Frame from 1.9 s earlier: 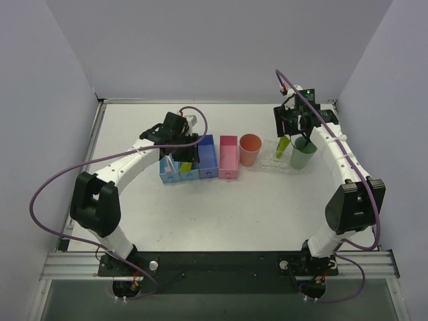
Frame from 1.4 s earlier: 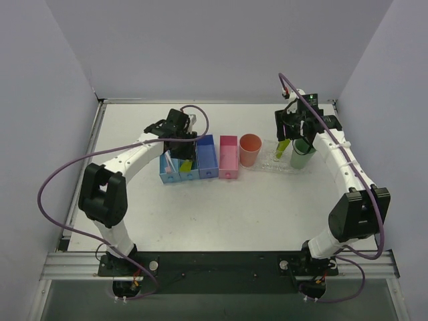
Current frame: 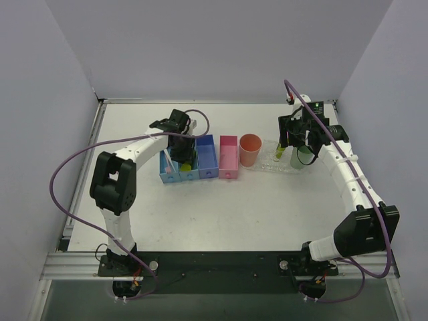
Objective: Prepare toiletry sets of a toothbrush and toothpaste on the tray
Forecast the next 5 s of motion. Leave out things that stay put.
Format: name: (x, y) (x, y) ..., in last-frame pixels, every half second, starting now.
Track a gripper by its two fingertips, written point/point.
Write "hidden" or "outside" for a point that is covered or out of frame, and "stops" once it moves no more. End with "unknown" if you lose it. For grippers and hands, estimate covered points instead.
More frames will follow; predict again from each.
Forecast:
lime green toothpaste tube: (187, 160) (187, 157) (192, 147) (212, 144) (217, 149) (217, 150) (217, 149) (215, 148) (220, 128) (220, 116) (220, 113)
robot's left gripper: (185, 163)/(192, 164) (185, 158)/(191, 158) (186, 151)/(191, 151) (209, 148)/(213, 150) (211, 152)/(215, 154) (212, 152)/(215, 154) (212, 150)/(216, 153) (211, 144)/(220, 150) (189, 131)/(198, 126) (198, 130)/(202, 122) (211, 131)/(213, 124)
robot's right gripper: (281, 141)/(296, 138) (282, 140)/(297, 137) (267, 127)/(281, 127) (236, 131)/(246, 134) (231, 128)/(238, 132) (224, 133)/(231, 138) (223, 133)/(227, 136) (222, 132)/(225, 135) (231, 114)/(233, 116) (236, 99)/(238, 102) (237, 99)/(239, 101)

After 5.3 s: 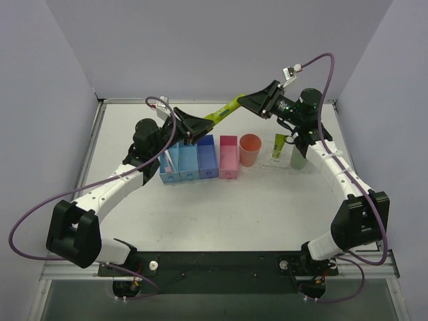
lime green toothpaste tube: (221, 112) (223, 114) (234, 126) (245, 148) (247, 152) (249, 151) (251, 149) (251, 147) (243, 132) (244, 119) (244, 119)
robot's left gripper: (212, 127)/(213, 121) (214, 124)/(214, 124) (220, 131)/(220, 131) (229, 147)/(229, 147) (231, 150)/(231, 150) (232, 148)/(232, 148) (231, 144)/(231, 144) (231, 142)/(231, 142) (230, 130)/(232, 131) (244, 123)/(245, 124) (250, 121)/(250, 121)
robot's right gripper: (238, 99)/(240, 101) (241, 101)/(242, 104) (258, 102)/(264, 104) (237, 123)/(241, 123) (228, 132)/(230, 131) (226, 135)/(228, 135) (226, 135)/(227, 134) (226, 133)/(226, 133) (227, 112)/(228, 112) (232, 95)/(233, 95) (232, 94)/(233, 94)

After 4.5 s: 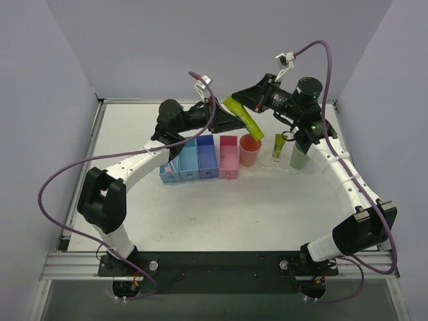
lime green toothpaste tube: (244, 118) (244, 120) (239, 128) (232, 142) (235, 153) (237, 156) (237, 156) (249, 146) (250, 136) (247, 134) (246, 137)
robot's left gripper: (245, 123)/(245, 124) (250, 121)/(250, 121) (252, 121)/(252, 121) (240, 145)/(241, 145) (244, 160)/(244, 161) (244, 162)/(245, 162) (244, 162)/(246, 164) (232, 148)/(238, 152) (237, 142)/(245, 147) (236, 145)/(247, 152) (242, 152)/(247, 155)
robot's right gripper: (232, 95)/(233, 95) (232, 95)/(233, 94) (232, 98)/(234, 98) (242, 110)/(247, 109) (234, 133)/(239, 132) (233, 141)/(237, 139) (233, 142)/(235, 141) (248, 134)/(250, 133) (253, 122)/(255, 122) (251, 120)/(253, 120) (248, 122)/(251, 122)

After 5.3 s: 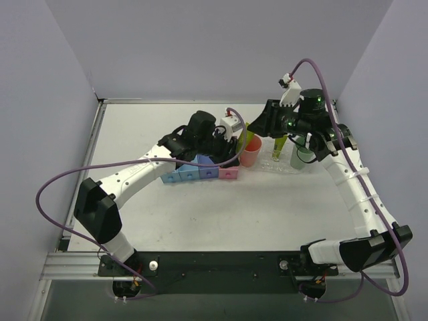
lime green toothpaste tube: (243, 142) (243, 148) (249, 146) (273, 134) (276, 134) (277, 134) (273, 134) (272, 137) (272, 140) (270, 144) (269, 147)
robot's left gripper: (235, 159)/(239, 163) (233, 163)/(237, 168) (230, 161)/(238, 170) (205, 137)/(221, 141) (178, 133)/(195, 131) (173, 136)/(190, 133) (170, 136)/(188, 134) stops
robot's right gripper: (248, 127)/(255, 127) (245, 138)/(250, 138) (249, 138)/(251, 138) (280, 122)/(282, 122) (280, 125)/(282, 125) (279, 126)/(281, 126) (273, 127)/(275, 126) (273, 129)/(275, 128) (272, 130)/(274, 130) (271, 133)/(273, 133) (270, 137)/(272, 136)

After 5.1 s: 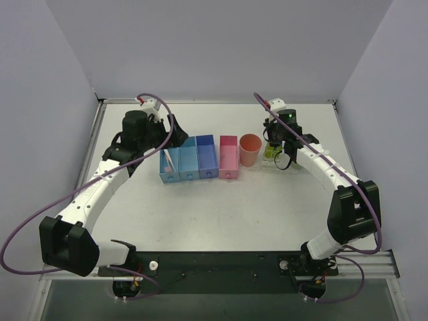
white toothbrush: (169, 160) (169, 160) (169, 160) (169, 160) (169, 160) (170, 160) (170, 160) (171, 159) (171, 158) (171, 156) (167, 150)
robot's left gripper: (169, 137)/(187, 135) (168, 139)/(187, 136) (160, 146)/(177, 142) (165, 148)/(171, 146) (164, 153)/(169, 152) (164, 156)/(170, 155) (165, 155)/(170, 154) (166, 154)/(171, 153) (167, 151)/(170, 151) (167, 149)/(170, 148) (160, 138)/(163, 137)
robot's right gripper: (270, 137)/(273, 136) (269, 135)/(275, 133) (269, 129)/(278, 126) (273, 120)/(282, 118) (276, 122)/(287, 119) (275, 125)/(285, 123) stops

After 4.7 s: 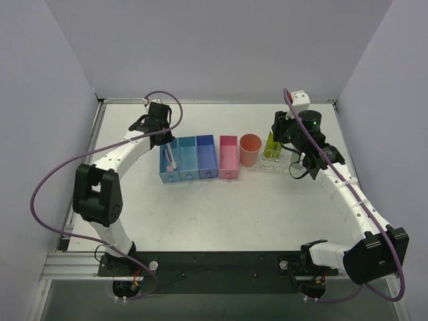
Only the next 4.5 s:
white toothbrush: (171, 154) (164, 147) (186, 142) (199, 141) (201, 139) (207, 138) (216, 135) (263, 143) (285, 165) (289, 167)
robot's left gripper: (165, 140)/(168, 139) (156, 132)/(158, 131) (178, 130)/(180, 128) (195, 134)/(197, 132) (197, 133)/(199, 131) (198, 135)/(200, 133) (192, 136)/(202, 129) (154, 124)/(173, 117) (160, 130)/(179, 127) (170, 131)/(188, 133)
robot's right gripper: (273, 127)/(283, 125) (267, 121)/(279, 119) (225, 137)/(233, 132) (213, 158)/(220, 153) (210, 163)/(217, 158) (213, 161)/(216, 159) (222, 159)/(227, 157) (265, 166)/(270, 166) (291, 186)/(296, 187) (287, 181)/(292, 183)

